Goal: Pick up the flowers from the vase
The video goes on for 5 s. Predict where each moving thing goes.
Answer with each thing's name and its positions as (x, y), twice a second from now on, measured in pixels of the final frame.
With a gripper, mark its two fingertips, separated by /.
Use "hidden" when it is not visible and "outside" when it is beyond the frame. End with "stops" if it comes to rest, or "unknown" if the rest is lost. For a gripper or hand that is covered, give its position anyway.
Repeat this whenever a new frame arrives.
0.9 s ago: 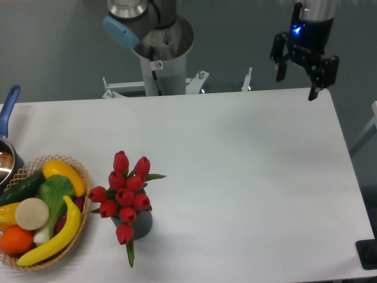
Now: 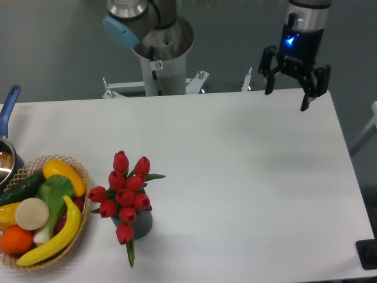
red tulip bouquet: (125, 198) (125, 198) (125, 198) (125, 198) (125, 198) (125, 198) (125, 198) (125, 198) (124, 198) (122, 196) (119, 189)
gripper: (302, 108)/(269, 93) (280, 130)/(244, 118) (229, 171)/(197, 150) (204, 187)/(174, 161) (187, 202)/(160, 174) (164, 207)/(140, 177) (147, 212)/(126, 181) (134, 215)/(114, 184) (129, 219)/(111, 186) (121, 213)/(110, 195) (121, 208)/(111, 193)

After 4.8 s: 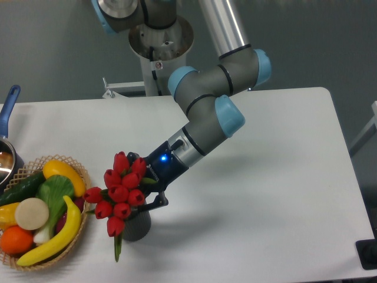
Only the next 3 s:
red tulip bouquet: (120, 194) (117, 180) (129, 167) (196, 152) (263, 138) (305, 132) (312, 135)
gripper: (122, 212)/(113, 196) (115, 198)/(104, 182) (114, 190)/(100, 173) (143, 179)/(124, 162) (259, 163)/(235, 153) (301, 158)/(278, 150) (306, 162)/(283, 155)

